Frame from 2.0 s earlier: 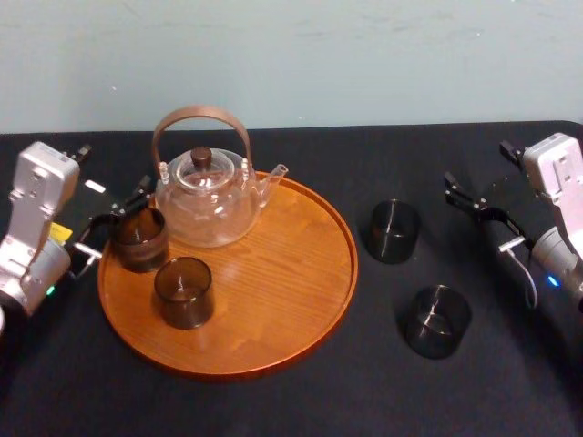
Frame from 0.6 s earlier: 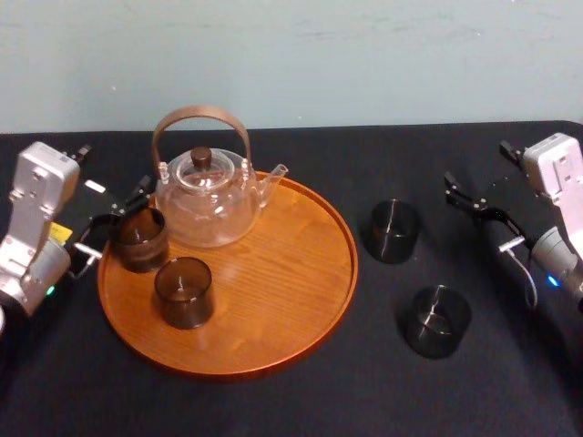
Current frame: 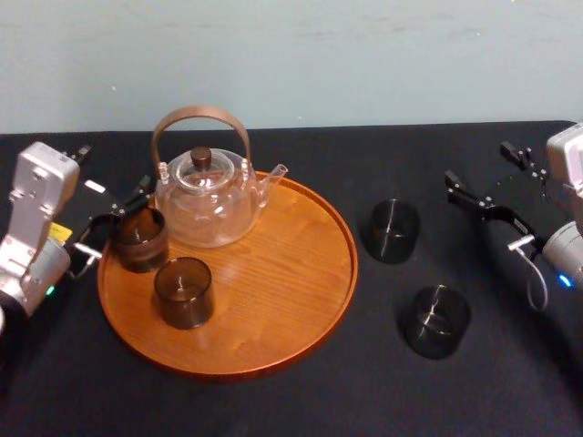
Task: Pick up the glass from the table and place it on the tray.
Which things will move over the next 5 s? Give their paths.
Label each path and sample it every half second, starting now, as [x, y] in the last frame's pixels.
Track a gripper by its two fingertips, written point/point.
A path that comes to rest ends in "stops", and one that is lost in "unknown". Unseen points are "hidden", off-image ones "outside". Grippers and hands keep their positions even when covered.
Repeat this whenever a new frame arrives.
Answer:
robot's right gripper: [451, 172]/[503, 147] [462, 194]/[512, 168] [474, 235]/[519, 202] [479, 269]/[519, 230] [466, 292]/[501, 247] [450, 308]/[482, 259] [449, 315]/[482, 267] [449, 320]/[481, 275] [447, 326]/[480, 283] [443, 331]/[475, 289] [435, 332]/[466, 291]

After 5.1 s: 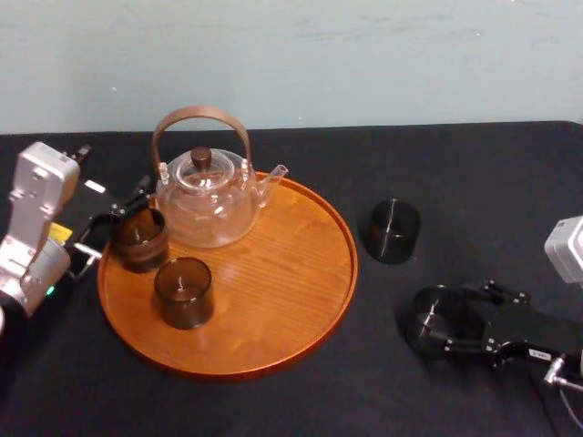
dark tinted glass: [437, 321] [437, 321] [437, 322] [437, 322] [437, 312] [418, 275] [376, 243] [330, 233] [289, 253] [270, 279] [270, 295]
robot's right gripper: [433, 332]/[464, 291] [422, 327]/[453, 286] [420, 328]/[451, 287] [421, 326]/[449, 288] [421, 318]/[449, 281] [407, 278]/[435, 241] [364, 243]/[392, 204] [312, 236]/[339, 195] [273, 260]/[297, 217] [256, 288]/[277, 242] [255, 305]/[275, 260]

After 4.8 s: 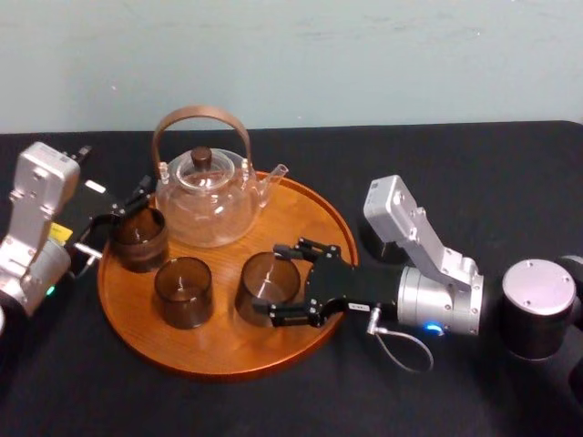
dark tinted glass: [268, 290] [272, 303] [276, 305] [269, 305] stops
robot's right gripper: [254, 298]/[275, 252] [258, 311]/[278, 266] [261, 313]/[282, 268] [260, 315]/[283, 265] [260, 315]/[283, 265] [271, 317]/[293, 266] [311, 316]/[331, 263] [374, 271]/[403, 227] [412, 234]/[451, 202] [414, 241]/[454, 214] [400, 243]/[438, 217]

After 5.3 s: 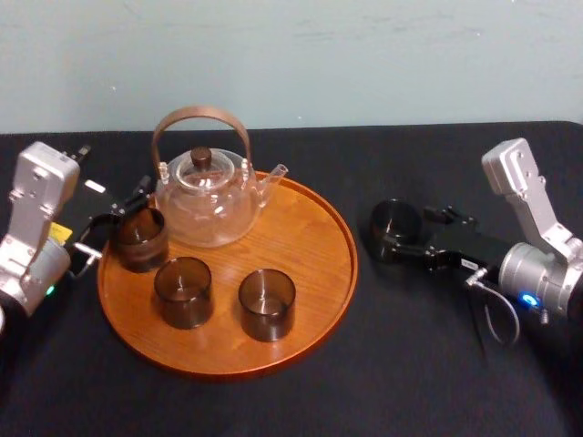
dark tinted glass: [394, 231] [394, 230] [395, 229] [396, 229] [383, 223] [360, 213] [338, 203] [318, 212] [304, 224] [305, 232] [305, 236]
robot's right gripper: [388, 238]/[426, 212] [382, 232]/[420, 208] [378, 231]/[416, 206] [380, 229]/[415, 207] [382, 229]/[416, 206] [372, 209]/[405, 182] [328, 206]/[359, 175] [298, 216]/[326, 184] [291, 231]/[319, 199] [292, 238]/[320, 207] [292, 240]/[320, 208]

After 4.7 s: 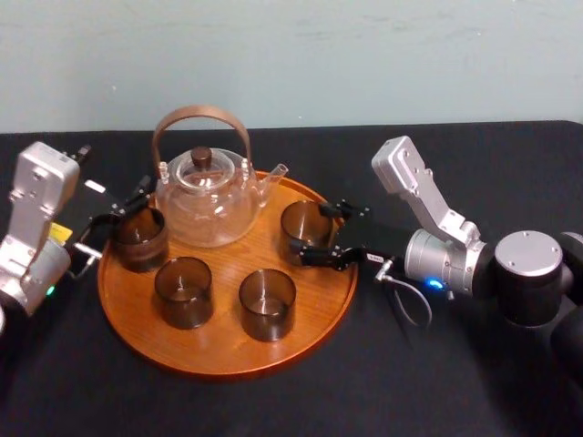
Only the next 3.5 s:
robot's right gripper: [293, 240]/[320, 208] [291, 242]/[322, 206] [291, 242]/[323, 206] [306, 248]/[335, 211] [350, 248]/[379, 208] [403, 185]/[448, 157] [420, 185]/[468, 165] [417, 188]/[464, 168]

